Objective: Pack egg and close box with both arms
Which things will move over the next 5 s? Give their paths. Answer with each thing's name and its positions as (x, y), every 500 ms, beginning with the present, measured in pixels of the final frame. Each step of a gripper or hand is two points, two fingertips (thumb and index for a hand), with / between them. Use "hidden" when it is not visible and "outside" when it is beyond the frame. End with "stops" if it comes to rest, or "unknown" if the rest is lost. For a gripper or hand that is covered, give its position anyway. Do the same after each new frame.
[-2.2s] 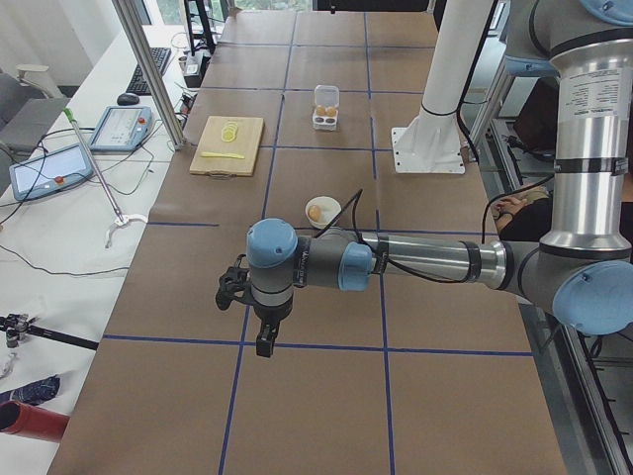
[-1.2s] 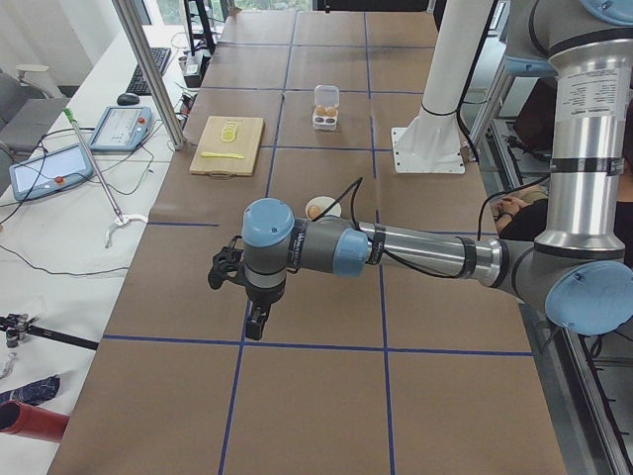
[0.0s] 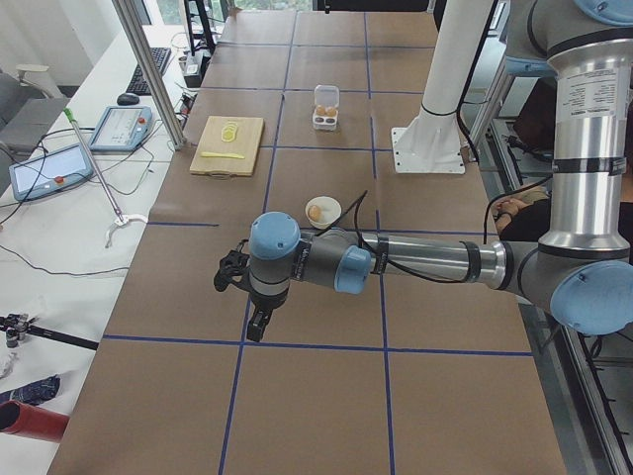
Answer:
hand on the right: (519, 197)/(510, 195) (524, 196)/(515, 194) (528, 195)/(519, 193) (532, 194)/(523, 192) (525, 195)/(516, 194) (520, 195)/(511, 195) stops
robot's left gripper: (262, 319)/(278, 288) (274, 281)/(280, 251) (296, 239)/(291, 212) (310, 211)/(299, 188) (317, 207)/(302, 186) (322, 211)/(305, 194) (324, 214)/(308, 198) (325, 215)/(311, 202) (326, 217)/(312, 204) (326, 220)/(313, 208) (326, 221)/(314, 210)

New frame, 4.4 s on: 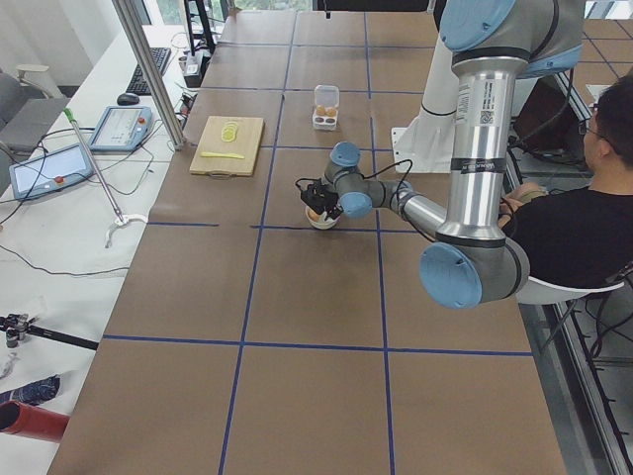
brown egg: (315, 213) (316, 214) (317, 215) (319, 213) (322, 201) (324, 190) (323, 161) (322, 128) (324, 113) (327, 108) (329, 114)
robot's left gripper: (326, 219)/(313, 206) (326, 221)/(313, 209) (326, 221)/(314, 211) (324, 221)/(315, 213) (324, 217)/(315, 208) (330, 200)/(322, 191) (333, 163)/(326, 154) (328, 131)/(324, 122) (329, 115)/(326, 105) stops

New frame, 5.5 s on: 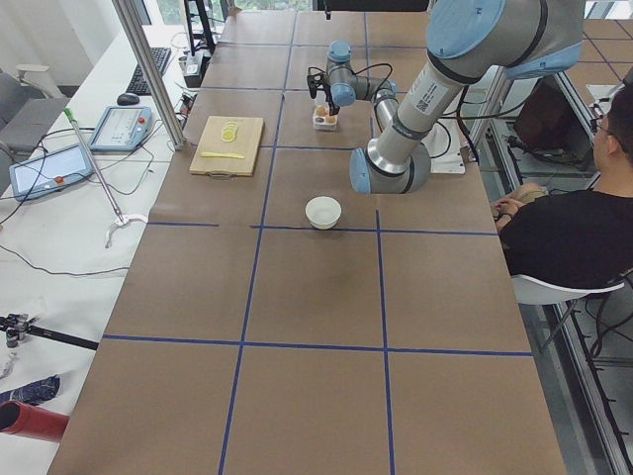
robot's left gripper: (332, 116)/(328, 103) (322, 122)/(321, 108) (306, 141)/(308, 127) (287, 156)/(291, 142) (274, 167)/(280, 153) (254, 196)/(264, 180) (235, 260)/(251, 243) (252, 300)/(268, 276) (278, 330)/(290, 298) (282, 329)/(294, 297) (277, 326)/(290, 293)
robot's right gripper: (329, 21)/(328, 15) (326, 31)/(325, 26) (316, 63)/(319, 57) (318, 103)/(323, 98) (318, 101)/(325, 95) (307, 63)/(313, 58) (309, 22)/(311, 15) (320, 6)/outside stops

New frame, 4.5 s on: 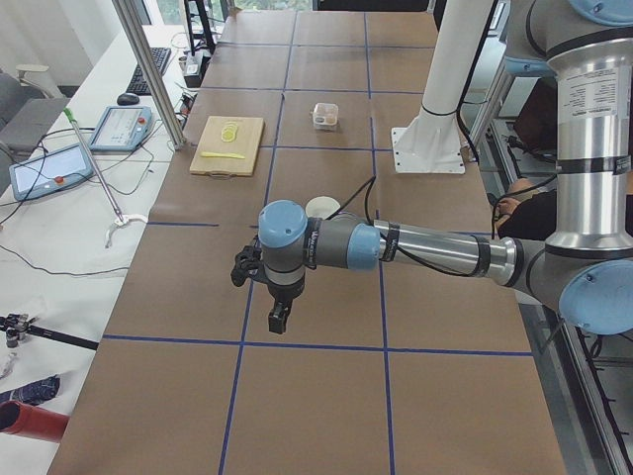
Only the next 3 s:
robot's left gripper: (281, 329)/(294, 296) (277, 326)/(290, 294) (288, 336)/(298, 302) (299, 341)/(307, 306) (297, 338)/(304, 301) (297, 341)/(303, 304) (300, 347)/(306, 310)

